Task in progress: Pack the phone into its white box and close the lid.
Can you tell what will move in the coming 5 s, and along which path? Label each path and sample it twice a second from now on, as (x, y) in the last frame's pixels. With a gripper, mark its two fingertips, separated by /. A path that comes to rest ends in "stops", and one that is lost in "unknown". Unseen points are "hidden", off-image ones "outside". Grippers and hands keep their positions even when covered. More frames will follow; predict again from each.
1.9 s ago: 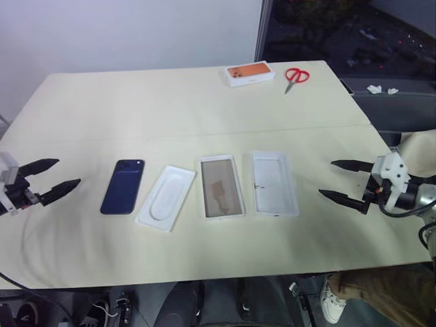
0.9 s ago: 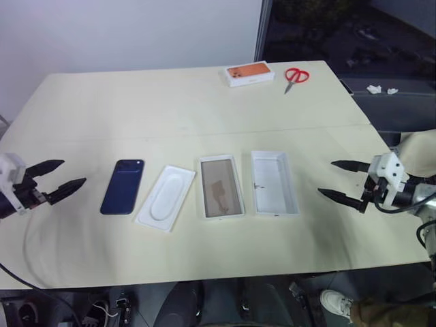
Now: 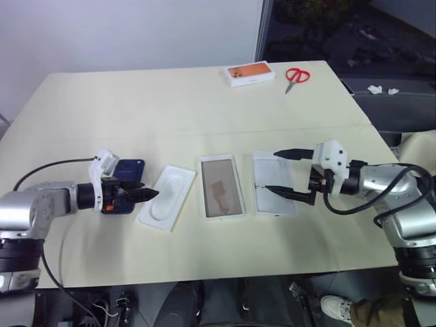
white insert tray: (166, 198) (168, 197) (169, 197) (172, 199) (176, 198) (192, 184) (217, 176) (223, 181) (224, 184) (223, 185) (221, 186)
left gripper: (145, 185)/(159, 193) (158, 189)/(168, 191) (165, 193)/(172, 191) (162, 198)/(166, 196) (163, 195)/(166, 194) (178, 183)/(181, 181) (201, 176)/(204, 174) (206, 178)/(213, 172) (169, 156)/(181, 162) (160, 151)/(173, 162) (159, 152)/(173, 164)
right gripper: (273, 154)/(264, 186) (274, 152)/(265, 184) (275, 151)/(265, 183) (274, 151)/(265, 183) (273, 152)/(264, 184) (275, 161)/(267, 193) (276, 160)/(268, 192) (277, 160)/(268, 190) (254, 151)/(247, 167) (233, 163)/(230, 171) (215, 180)/(215, 184)

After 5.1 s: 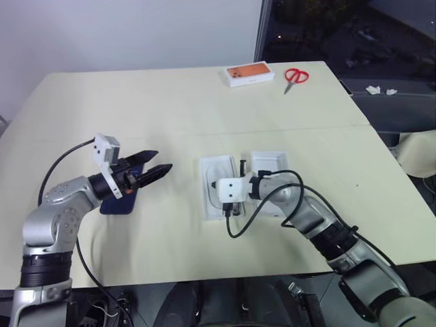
dark blue phone: (123, 187) (123, 187) (123, 187) (123, 187) (123, 187) (123, 187) (123, 187) (129, 187) (143, 189) (150, 191) (157, 192)
white insert tray: (221, 187) (219, 188) (219, 189) (219, 189) (219, 189) (219, 189) (219, 189) (216, 189) (211, 189) stops
white box base: (221, 187) (220, 188) (219, 190) (219, 191) (219, 191) (219, 191) (219, 191) (216, 191) (211, 190) stops
left gripper: (159, 152)/(173, 165) (158, 152)/(172, 166) (158, 152)/(172, 166) (153, 154)/(167, 168) (141, 161)/(155, 172) (127, 170)/(139, 176) (110, 180)/(118, 182) (117, 188)/(127, 184) (130, 188)/(140, 184) (138, 192)/(146, 189) (143, 194)/(149, 190)
right gripper: (211, 184)/(213, 186) (216, 172)/(217, 174) (224, 157)/(225, 159) (240, 144)/(239, 149) (256, 146)/(248, 166) (218, 158)/(216, 165) (177, 169)/(178, 173) (172, 183)/(173, 186) (168, 183)/(168, 186) (169, 182)/(169, 184) (171, 186)/(172, 189)

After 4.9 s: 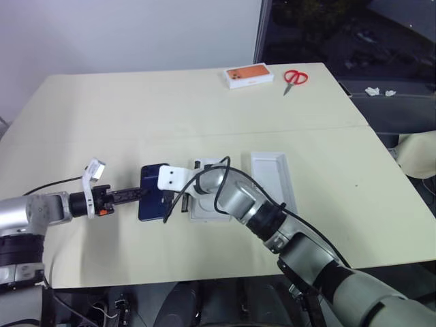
dark blue phone: (155, 192) (162, 190) (164, 191) (163, 191) (161, 192) (160, 190) (160, 188) (159, 186) (157, 188) (157, 187) (160, 180)
left gripper: (142, 195)/(149, 191) (147, 193)/(152, 186) (152, 192)/(159, 187) (158, 191)/(166, 186) (147, 197)/(154, 192) (150, 193)/(157, 189) (153, 192)/(161, 187) (158, 190)/(166, 185) (158, 195)/(163, 191) (155, 199)/(159, 196) (159, 193)/(162, 190)
right gripper: (170, 187)/(171, 189) (176, 186)/(177, 188) (179, 186)/(179, 189) (178, 187)/(179, 189) (177, 188)/(177, 190) (176, 189)/(177, 191) (175, 189)/(176, 192) (175, 189)/(176, 192) (174, 190)/(175, 193) (174, 190)/(175, 193) (185, 174)/(183, 181)

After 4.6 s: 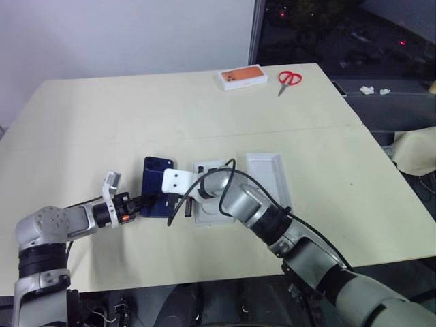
dark blue phone: (157, 187) (161, 178) (164, 169) (178, 171) (163, 162) (159, 162) (161, 165) (159, 166) (160, 166) (186, 180) (193, 180)
white insert tray: (214, 191) (215, 191) (216, 191) (216, 191) (217, 191) (218, 192) (217, 191) (202, 183) stops
white box base: (214, 192) (215, 192) (216, 192) (216, 192) (217, 192) (218, 193) (217, 192) (202, 185) stops
left gripper: (155, 200)/(158, 197) (160, 191)/(163, 188) (165, 182)/(169, 180) (180, 184)/(184, 181) (164, 175)/(168, 173) (161, 176)/(164, 173) (161, 178)/(165, 176) (161, 178)/(164, 176) (161, 179)/(164, 176) (187, 191)/(190, 189) (193, 188)/(196, 185)
right gripper: (174, 190)/(175, 193) (188, 170)/(185, 178) (201, 150)/(196, 163) (229, 163)/(223, 193) (220, 195)/(217, 226) (217, 212)/(216, 229) (216, 215)/(216, 222) (200, 206)/(200, 213) (198, 199)/(194, 223) (230, 185)/(224, 206) (232, 181)/(225, 202)

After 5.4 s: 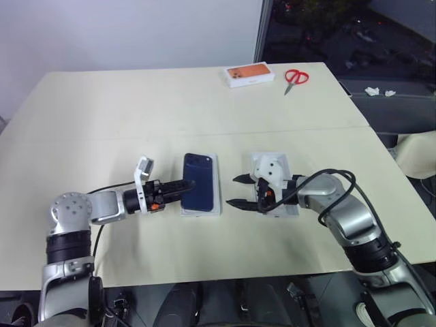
dark blue phone: (198, 183) (201, 185) (201, 185) (201, 185) (219, 194) (231, 196) stops
white insert tray: (200, 184) (201, 185) (201, 185) (201, 185) (219, 194) (231, 196) stops
white box base: (200, 185) (202, 185) (202, 185) (202, 185) (219, 195) (231, 197) stops
white box lid with blue phone picture: (275, 184) (275, 184) (275, 184) (275, 184) (288, 188) (295, 188) stops
left gripper: (187, 193)/(196, 183) (176, 190)/(185, 184) (178, 187)/(184, 183) (181, 185)/(183, 182) (199, 193)/(201, 191) (211, 197)/(213, 195) (202, 184)/(206, 188) (188, 167)/(196, 178) (176, 158)/(187, 173) (179, 159)/(189, 175) (181, 161)/(192, 176)
right gripper: (232, 179)/(225, 201) (232, 178)/(225, 200) (228, 178)/(225, 190) (223, 178)/(224, 180) (237, 198)/(237, 200) (249, 198)/(250, 200) (260, 186)/(255, 193) (272, 171)/(260, 187) (282, 167)/(264, 184) (281, 177)/(263, 190) (281, 187)/(263, 195)

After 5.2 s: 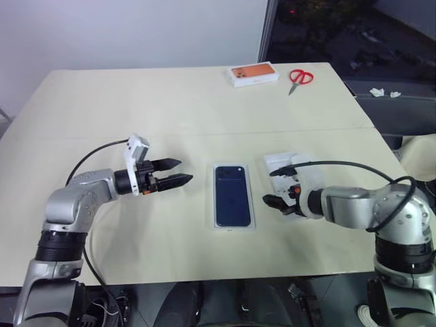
white box lid with blue phone picture: (294, 186) (292, 185) (268, 175) (227, 162) (196, 163) (191, 184) (199, 186) (208, 187) (216, 190) (218, 190) (220, 189)
left gripper: (182, 161)/(193, 176) (182, 163)/(194, 178) (177, 158)/(189, 171) (168, 151)/(179, 161) (164, 150)/(175, 159) (169, 161)/(178, 170) (181, 176)/(188, 181) (198, 186)/(203, 187) (201, 186)/(207, 187) (180, 182)/(184, 183) (198, 183)/(202, 184)
right gripper: (281, 191)/(262, 198) (278, 196)/(271, 200) (258, 185)/(253, 187) (224, 169)/(220, 166) (198, 167)/(193, 163) (194, 189)/(188, 184) (201, 193)/(195, 187) (225, 180)/(216, 182) (259, 156)/(247, 174) (244, 175)/(238, 187) (243, 186)/(240, 188)

